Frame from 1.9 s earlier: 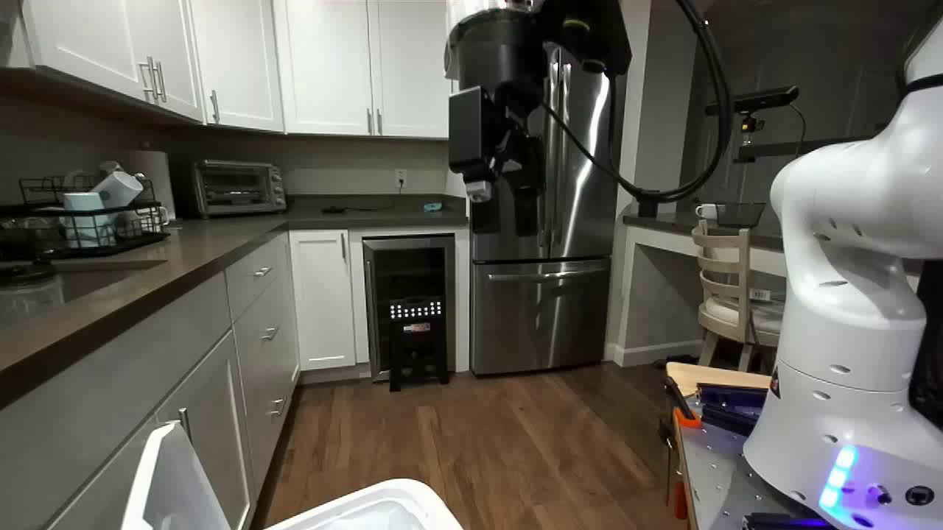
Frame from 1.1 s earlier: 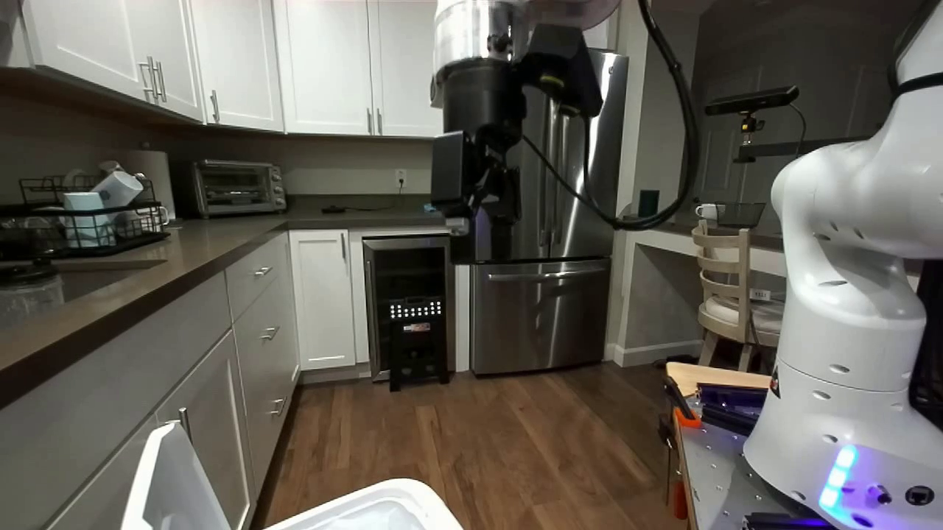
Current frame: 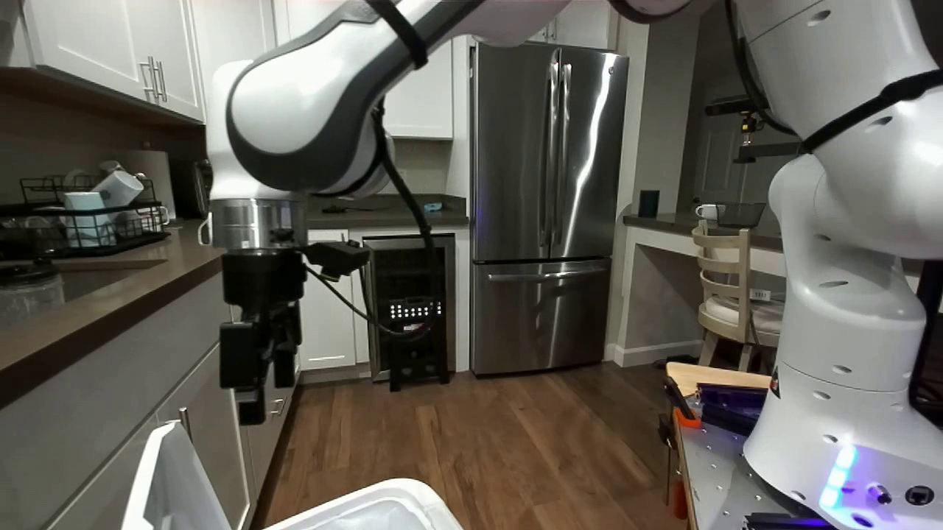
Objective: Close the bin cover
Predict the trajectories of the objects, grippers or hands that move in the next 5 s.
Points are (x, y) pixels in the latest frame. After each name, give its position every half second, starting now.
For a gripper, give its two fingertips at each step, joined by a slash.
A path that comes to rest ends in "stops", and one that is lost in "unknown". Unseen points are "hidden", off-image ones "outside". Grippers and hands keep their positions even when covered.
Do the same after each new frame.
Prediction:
white bin lid: (174, 505) (174, 505) (174, 505) (174, 505) (174, 505) (194, 501) (243, 499) (314, 502) (350, 512) (357, 516) (359, 517)
gripper: (288, 387)/(258, 422) (204, 392)/(166, 424) (165, 417)/(130, 452) (155, 427)/(125, 458) (143, 445)/(115, 476) (149, 478)/(138, 492) (214, 478)/(213, 480) (296, 499)/(294, 502) outside outside (400, 525)/(400, 528)

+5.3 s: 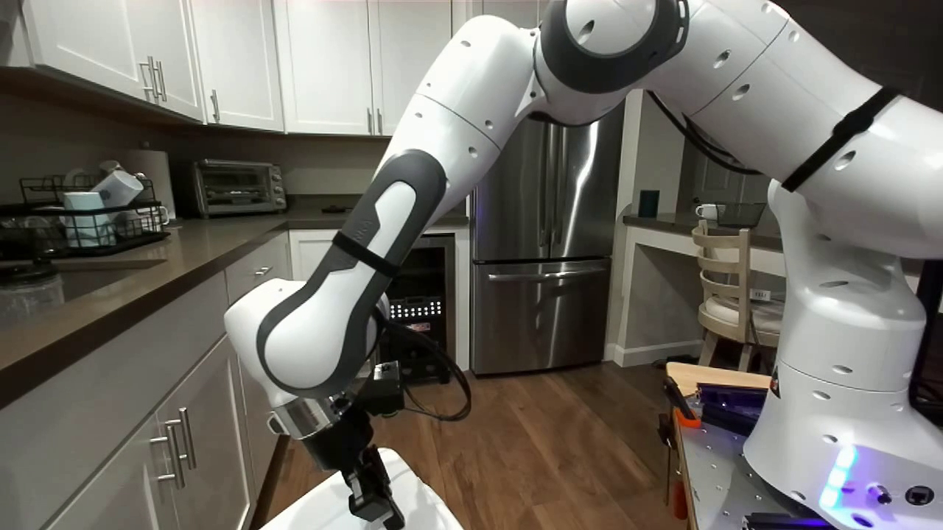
gripper: (399, 523)/(399, 525) outside outside outside outside outside outside outside outside outside outside

